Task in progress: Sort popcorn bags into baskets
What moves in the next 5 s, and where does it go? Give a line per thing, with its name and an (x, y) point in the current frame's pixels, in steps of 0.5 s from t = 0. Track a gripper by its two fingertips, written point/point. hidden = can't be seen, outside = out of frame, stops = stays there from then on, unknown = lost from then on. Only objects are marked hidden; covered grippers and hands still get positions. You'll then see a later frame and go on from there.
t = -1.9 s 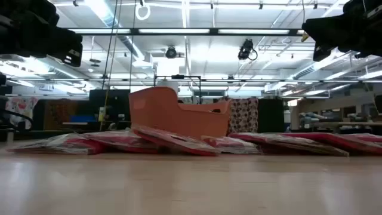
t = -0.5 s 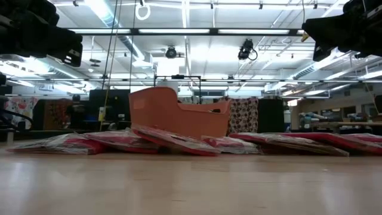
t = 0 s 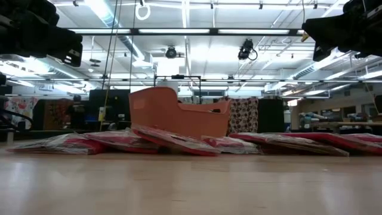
red popcorn bag: (347, 139) (347, 139) (347, 139) (347, 139) (347, 139) (347, 139) (347, 139) (347, 138) (346, 137) (320, 125) (269, 99)
robot's left gripper: (81, 39)/(76, 36) (82, 17)/(77, 13) (92, 14)/(88, 10) (97, 17)/(95, 13) (109, 40)/(107, 32) (108, 26)/(106, 20) (108, 24)/(106, 20) (108, 25)/(107, 21) stops
robot's right gripper: (304, 24)/(301, 27) (303, 14)/(301, 17) (302, 10)/(299, 14) (273, 44)/(272, 46) (274, 85)/(275, 85) (310, 123)/(314, 121) (308, 133)/(315, 127) (316, 142)/(320, 133) (328, 141)/(329, 140) (291, 119)/(291, 119) (246, 85)/(246, 85)

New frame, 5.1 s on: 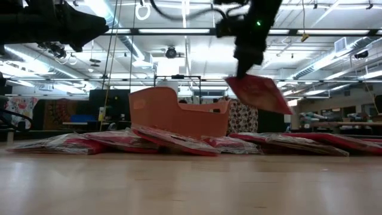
orange plastic basket: (179, 119) (179, 119) (179, 119) (179, 119) (187, 119) (196, 119) (210, 119) stops
red popcorn bag: (258, 94) (204, 69) (186, 95) hidden hidden hidden hidden hidden hidden hidden hidden
red popcorn bag: (363, 143) (363, 143) (363, 143) (363, 143) (363, 143) (363, 143) (363, 143) (363, 143) (363, 143) (363, 143) (354, 137)
robot's left gripper: (108, 28)/(107, 22) (110, 34)/(108, 28) (111, 36)/(109, 30) (111, 37)/(109, 31) (111, 38)/(109, 32) (111, 38)/(109, 32) (111, 38)/(109, 32) (110, 39)/(109, 34) (110, 31)/(110, 27) (109, 25)/(110, 21) (110, 32)/(110, 28)
robot's right gripper: (235, 77)/(235, 77) (191, 49)/(191, 49) (173, 78)/(173, 78) (183, 109)/(181, 105) (198, 113)/(196, 108) (236, 120)/(233, 117) (222, 105)/(223, 104) (235, 93)/(236, 93) (306, 102)/(307, 100) (356, 134)/(359, 127) (365, 151)/(367, 144)

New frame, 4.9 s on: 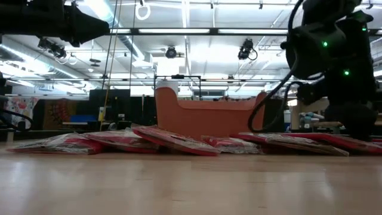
red popcorn bag: (363, 143) (316, 114) (269, 84) (222, 55) (211, 99) hidden hidden hidden hidden hidden hidden
red popcorn bag: (331, 142) (331, 142) (331, 142) (331, 142) (331, 142) (331, 142) (331, 142) (331, 142) (340, 142) (353, 140) (322, 113)
red popcorn bag in clear wrap: (289, 144) (289, 144) (289, 144) (289, 144) (289, 144) (289, 144) (289, 144) (289, 144) (302, 144) (318, 145) (320, 146)
red popcorn bag in clear wrap: (233, 145) (233, 145) (233, 145) (233, 145) (233, 145) (233, 145) (233, 145) (233, 145) (239, 145) (248, 146) (249, 146)
robot's left gripper: (110, 31)/(110, 27) (110, 34)/(110, 30) (110, 34)/(110, 30) (110, 34)/(110, 29) (110, 34)/(110, 30) (110, 34)/(110, 30) (110, 32)/(110, 28) (109, 23)/(109, 20) (109, 26)/(110, 23) stops
robot's right gripper: (362, 149)/(365, 141) (366, 146)/(366, 145) (302, 79)/(302, 78) (223, 51)/(223, 51) (216, 84)/(216, 83) (223, 74)/(223, 74) (266, 94)/(273, 96) (293, 122)/(299, 116) (307, 145)/(311, 132) (327, 141)/(328, 141) (296, 96)/(296, 96)

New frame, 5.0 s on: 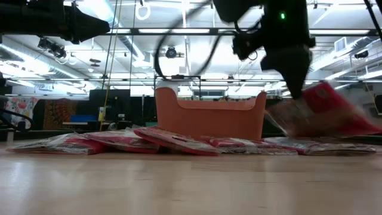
red popcorn bag: (322, 113) (263, 93) (264, 138) (264, 138) (264, 138) (265, 137) (263, 132) (263, 130) (267, 134) (270, 138) (270, 138)
red popcorn bag in clear wrap: (249, 146) (249, 146) (249, 146) (249, 146) (249, 146) (250, 146) (259, 139) (265, 137) (270, 144) (276, 150) (276, 150)
red popcorn bag in clear wrap: (176, 142) (176, 142) (176, 142) (176, 142) (176, 142) (176, 142) (180, 142) (184, 143) (185, 143) stops
robot's left gripper: (110, 29)/(110, 26) (110, 29)/(110, 25) (110, 40)/(110, 35) (110, 40)/(110, 36) stops
robot's right gripper: (296, 96)/(296, 96) (253, 68)/(253, 68) (244, 81)/(244, 81) (238, 113)/(239, 110) (262, 131)/(260, 121) (279, 151)/(275, 138) (300, 146)/(300, 145) (305, 107)/(303, 106) (300, 77)/(298, 76) (297, 90)/(295, 88) (292, 133)/(283, 124)

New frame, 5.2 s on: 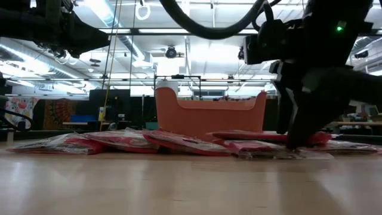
red popcorn bag: (270, 138) (268, 137) (267, 137) (276, 137) (278, 136) (278, 136) (279, 136) (277, 135) (270, 135) (263, 135) (261, 133)
red popcorn bag in clear wrap: (276, 150) (274, 149) (273, 149) (281, 148) (279, 148) (279, 148) (279, 148) (279, 148) (274, 147) (269, 146) (268, 146)
red popcorn bag in clear wrap: (187, 143) (188, 144) (189, 144) (189, 144) (189, 144) (189, 144) (189, 144) (190, 144) (194, 144) (201, 144) (205, 145)
robot's right gripper: (289, 145)/(280, 132) (289, 143)/(282, 131) (277, 134)/(273, 123) (298, 145)/(293, 132) (286, 127)/(283, 118) (291, 132)/(288, 124) (291, 144)/(288, 135) (276, 134)/(274, 125) (265, 145)/(263, 136) (260, 145)/(256, 130) (259, 141)/(258, 135)

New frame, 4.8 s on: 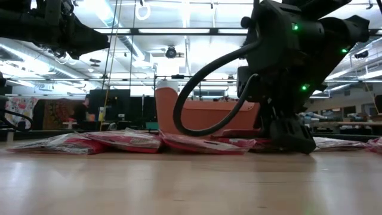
red popcorn bag: (261, 135) (260, 129) (242, 87) (222, 77) (209, 100) hidden hidden hidden hidden hidden hidden
robot's left gripper: (110, 45)/(109, 40) (110, 45)/(109, 40) (109, 49)/(108, 44) (109, 48)/(107, 41) (109, 50)/(107, 44) (108, 54)/(106, 46) (110, 69)/(106, 59) (117, 95)/(112, 97) (123, 101)/(109, 110) (127, 120)/(107, 136) (125, 122)/(104, 136)
robot's right gripper: (259, 144)/(257, 131) (261, 129)/(261, 128) (244, 68)/(244, 67) (224, 72)/(224, 70) (203, 103)/(202, 99) (227, 90)/(227, 84) (236, 71)/(236, 67) (222, 63)/(221, 62) (220, 35)/(216, 38) (212, 30)/(207, 33) (211, 27)/(206, 30)

